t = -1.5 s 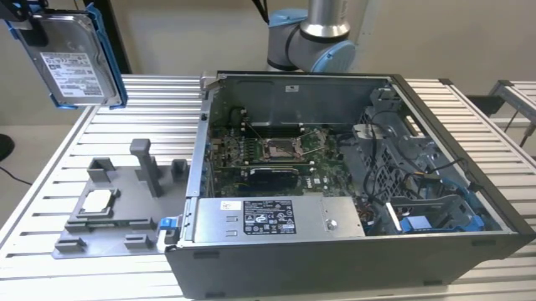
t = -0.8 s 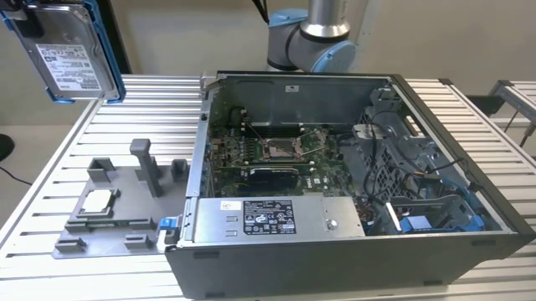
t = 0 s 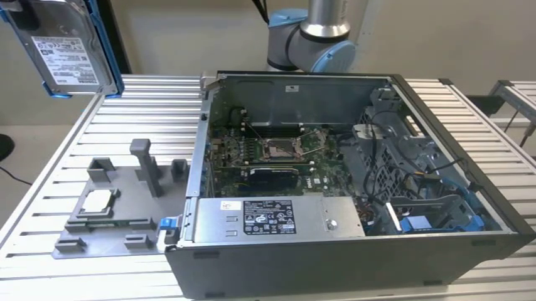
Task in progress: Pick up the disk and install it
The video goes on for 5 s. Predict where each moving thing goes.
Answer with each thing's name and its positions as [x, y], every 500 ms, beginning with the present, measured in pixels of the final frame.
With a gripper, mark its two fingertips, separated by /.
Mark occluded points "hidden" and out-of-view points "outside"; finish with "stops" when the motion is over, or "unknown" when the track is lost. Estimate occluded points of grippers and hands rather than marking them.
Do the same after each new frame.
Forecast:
hard drive in blue caddy: [66, 47] [66, 46] [66, 46] [66, 46] [65, 45] [66, 45] [72, 45] [77, 45] [84, 45] [90, 45] [95, 45]
gripper: [35, 23]/[35, 23] [35, 23]/[35, 23] [34, 22]/[34, 22] [34, 22]/[34, 22] [34, 21]/[34, 21] [35, 21]/[35, 21] [41, 22]/[41, 22] [48, 22]/[48, 22] [55, 22]/[55, 22] [62, 22]/[62, 22] [68, 22]/[68, 22]

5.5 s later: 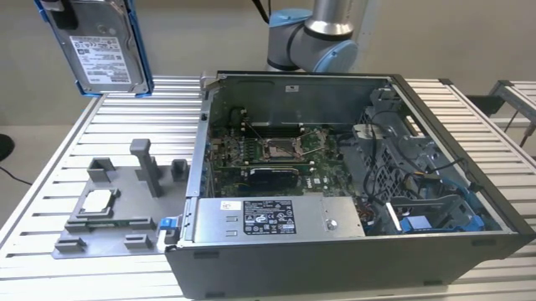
hard drive in blue caddy: [100, 46] [107, 46] [113, 46] [120, 46] [127, 46] [134, 46] [141, 46] [149, 46] [157, 46] [166, 46] [175, 46]
gripper: [74, 23]/[74, 23] [81, 23]/[81, 23] [88, 23]/[88, 23] [95, 23]/[95, 23] [103, 23]/[103, 23] [110, 24]/[110, 24] [119, 24]/[119, 24] [129, 24]/[129, 24] [138, 24]/[138, 24] [147, 25]/[147, 25] [156, 25]/[156, 25]

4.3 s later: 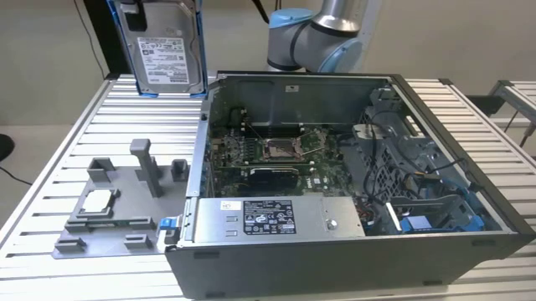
hard drive in blue caddy: [162, 46] [171, 46] [180, 47] [189, 47] [198, 47] [202, 47] [204, 47] [205, 47] [207, 47] [213, 47] [222, 47]
gripper: [143, 24]/[143, 24] [152, 25]/[152, 25] [162, 25]/[162, 25] [172, 25]/[172, 25] [181, 25]/[181, 25] [188, 25]/[188, 25] [188, 25]/[188, 25] [189, 25]/[189, 25] [190, 26]/[190, 26] [196, 26]/[196, 26] [205, 26]/[205, 26]

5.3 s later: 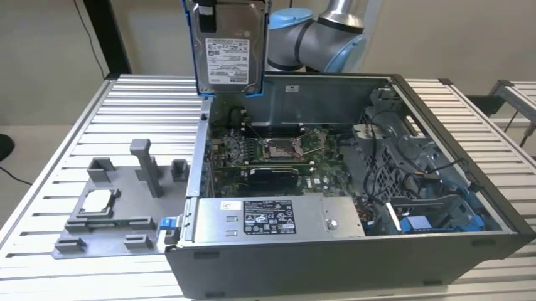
hard drive in blue caddy: [227, 47] [236, 47] [244, 47] [252, 47] [260, 48] [268, 48] [276, 48] [284, 48] [290, 48] [296, 48] [301, 48]
gripper: [211, 26]/[211, 26] [219, 26]/[219, 26] [228, 26]/[228, 26] [237, 26]/[237, 26] [245, 27]/[245, 27] [254, 27]/[254, 27] [262, 27]/[262, 27] [270, 27]/[270, 27] [277, 27]/[277, 27] [285, 28]/[285, 28] [292, 28]/[292, 28]

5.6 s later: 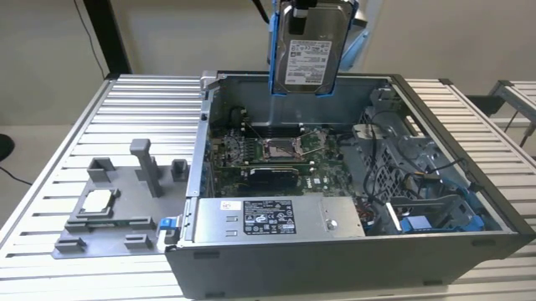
hard drive in blue caddy: [308, 48] [311, 48] [313, 48] [315, 48] [318, 48] [323, 48] [327, 48] [330, 48] stops
gripper: [296, 28]/[296, 28] [296, 28]/[296, 28] [297, 28]/[297, 28] [301, 28]/[301, 28] [306, 28]/[306, 28] [311, 28]/[311, 28] [316, 28]/[316, 28] [319, 28]/[319, 28] stops

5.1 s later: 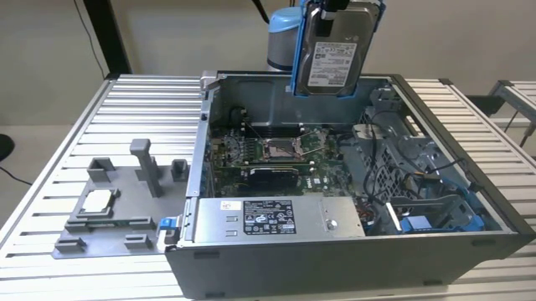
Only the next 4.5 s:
hard drive in blue caddy: [333, 50] [336, 52] [340, 54] [343, 55] [347, 57] [350, 60] [354, 62] [358, 65] [361, 68] [363, 69]
gripper: [321, 30]/[321, 30] [324, 31]/[324, 31] [327, 33]/[327, 33] [331, 35]/[331, 35] [334, 37]/[334, 37] [338, 39]/[338, 39] [341, 42]/[341, 42] [345, 44]/[345, 44] [348, 47]/[348, 47] [352, 50]/[352, 50]

